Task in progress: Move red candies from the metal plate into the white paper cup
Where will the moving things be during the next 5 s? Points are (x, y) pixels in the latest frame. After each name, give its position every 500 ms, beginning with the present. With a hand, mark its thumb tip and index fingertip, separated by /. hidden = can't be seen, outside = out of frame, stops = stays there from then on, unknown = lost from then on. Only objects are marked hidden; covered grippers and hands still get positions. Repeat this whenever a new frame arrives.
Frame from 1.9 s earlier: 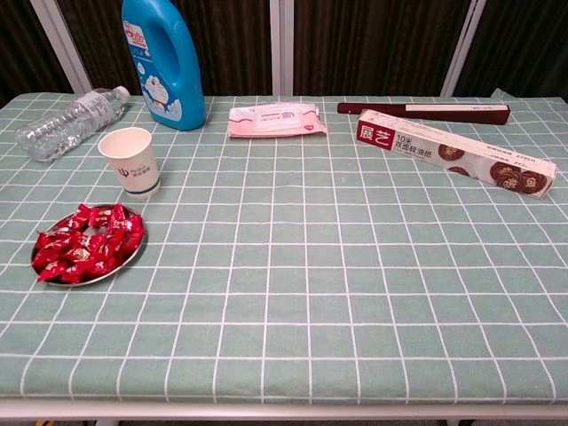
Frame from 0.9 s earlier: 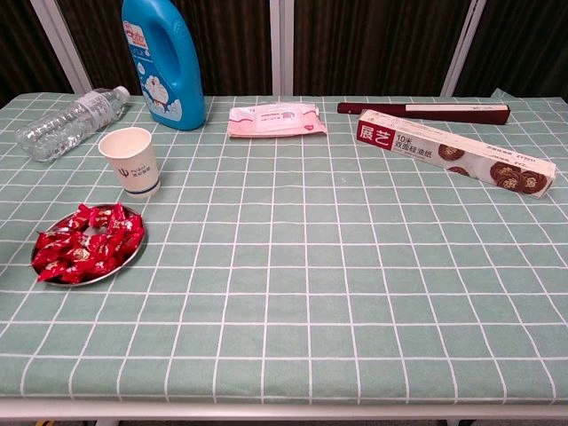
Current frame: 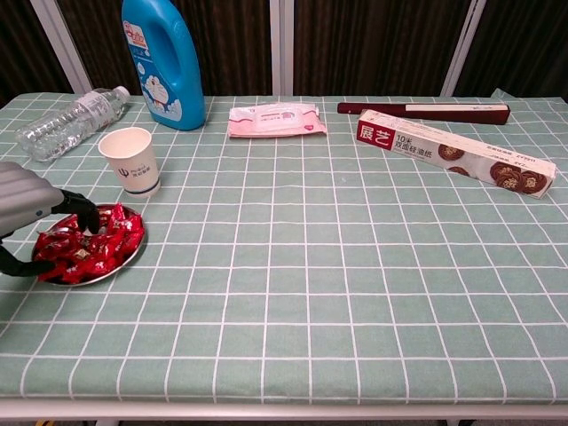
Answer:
red wrapped candy: (78, 252) (79, 251) (83, 248) (107, 168) (116, 127) hidden hidden hidden hidden hidden hidden
red wrapped candy: (52, 271) (55, 271) (33, 280) (12, 288) (8, 289) (8, 289) (8, 289) (8, 289) (7, 289) (8, 288) (5, 279)
red wrapped candy: (129, 225) (129, 225) (130, 225) (150, 230) stops
five-fingered robot hand: (54, 265)/(83, 231) (60, 258)/(84, 243) (73, 249)/(64, 241) (94, 170)/(99, 162) (105, 130)/(112, 121) (95, 158)/(106, 136) (36, 230)/(62, 203) (0, 285)/(30, 258) (0, 299)/(22, 279) (0, 298)/(18, 284) (0, 286)/(10, 274)

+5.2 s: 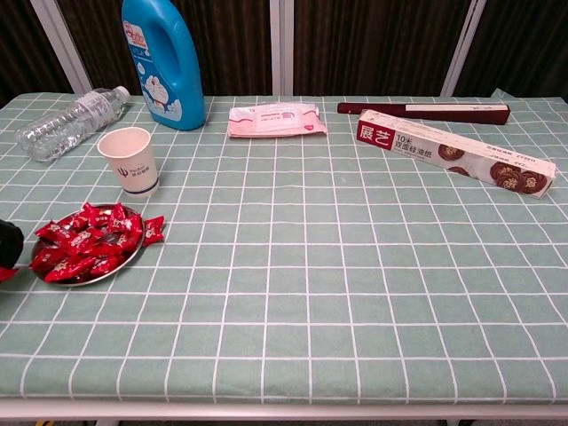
red wrapped candy: (3, 273) (38, 151) (103, 133) (119, 144) hidden hidden hidden hidden hidden hidden hidden
red wrapped candy: (153, 231) (153, 231) (153, 231) (153, 231) (153, 231) (153, 231) (153, 231) (153, 243) (152, 244) (150, 244) (159, 226)
five-fingered robot hand: (0, 279)/(4, 267) (41, 156)/(43, 147) (106, 138)/(108, 130) (117, 143)/(130, 123) (130, 177)/(159, 142) (150, 230)/(175, 200) (154, 244)/(166, 214) (154, 259)/(163, 230) (144, 264)/(160, 228) (145, 261)/(160, 238) (160, 239)/(167, 228)

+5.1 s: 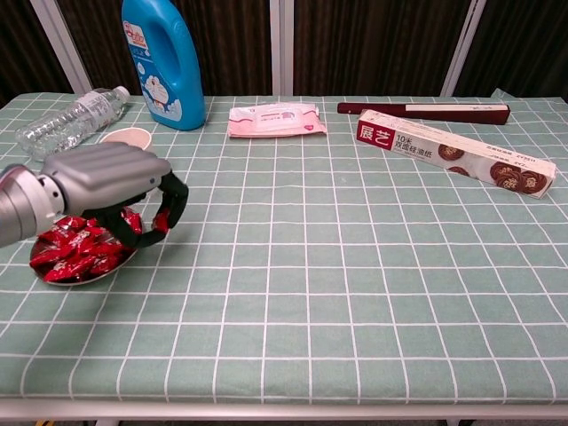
round metal plate: (86, 245) (86, 245) (86, 245) (86, 245) (86, 245) (86, 245) (85, 245) (84, 253) (85, 259) stops
red wrapped candy: (162, 222) (170, 115) (145, 124) hidden hidden hidden hidden hidden hidden hidden hidden
red wrapped candy: (54, 234) (54, 234) (54, 234) (54, 234) (54, 234) (53, 234) (54, 237) (56, 239) (78, 183) (111, 133) hidden
red wrapped candy: (83, 241) (83, 241) (83, 241) (83, 241) (83, 241) (83, 241) (83, 242) (83, 247) (83, 253) stops
red wrapped candy: (122, 224) (122, 224) (122, 224) (122, 224) (122, 224) (122, 224) (121, 223) (121, 229) (123, 235) stops
five-fingered robot hand: (164, 234)/(169, 225) (176, 128)/(178, 119) (146, 132)/(150, 120) (101, 133)/(117, 108) (59, 181)/(83, 152) (43, 236)/(65, 213) (50, 245)/(65, 227) (52, 249)/(63, 233) (74, 192)/(82, 177) (108, 140)/(113, 127) (114, 133)/(130, 109)

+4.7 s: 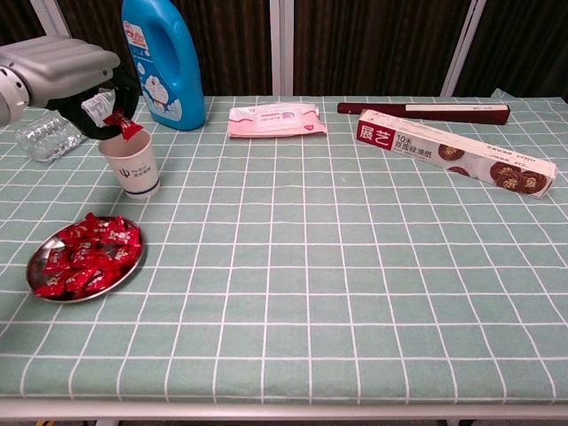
red wrapped candy: (83, 254) (83, 254) (83, 254) (83, 254) (83, 254) (78, 252) (79, 246) (90, 162) (128, 120) (132, 147) hidden
five-fingered robot hand: (121, 130)/(126, 118) (110, 135)/(132, 103) (73, 242)/(97, 217) (72, 262)/(95, 235) (74, 268)/(95, 245) (76, 266)/(90, 247) (80, 257)/(85, 241) (97, 172)/(92, 157) (133, 130)/(130, 116) (120, 137)/(138, 122) (49, 195)/(74, 171)

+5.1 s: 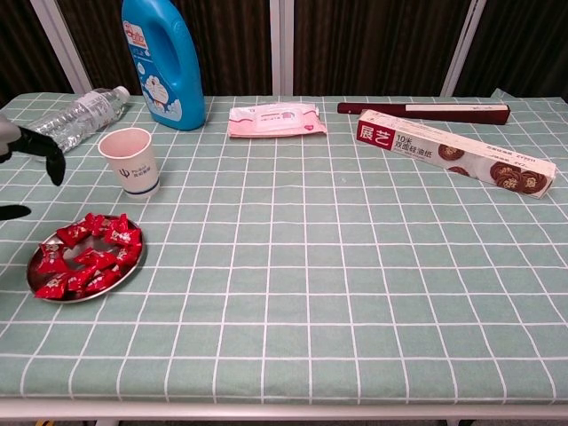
red wrapped candy: (52, 258) (52, 258) (52, 258) (56, 259) (54, 257) (58, 207) (89, 138) (122, 133) (134, 144) stops
five-fingered robot hand: (30, 210)/(58, 185) (18, 261)/(50, 231) (33, 264)/(65, 240) (46, 272)/(74, 249) (52, 271)/(70, 254) (66, 216)/(72, 204) (101, 147)/(98, 135) (123, 135)/(128, 121) (100, 160)/(117, 138) (81, 206)/(101, 182) (88, 241)/(110, 217)

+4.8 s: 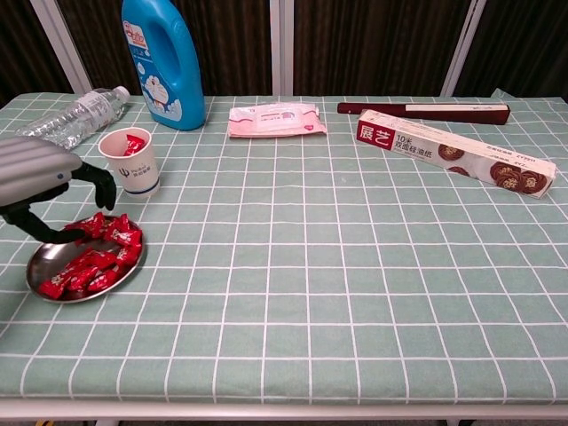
red wrapped candy: (122, 236) (116, 241) (109, 245) (100, 246) (93, 243) (109, 149) (122, 113) (125, 134) (128, 151) stops
five-fingered robot hand: (85, 233)/(107, 209) (92, 251)/(112, 226) (97, 261)/(114, 238) (100, 260)/(107, 243) (100, 254)/(101, 244) (122, 157)/(119, 148) (131, 122)/(136, 119) (92, 165)/(109, 147) (54, 225)/(83, 195) (56, 257)/(87, 234) (65, 265)/(96, 239)

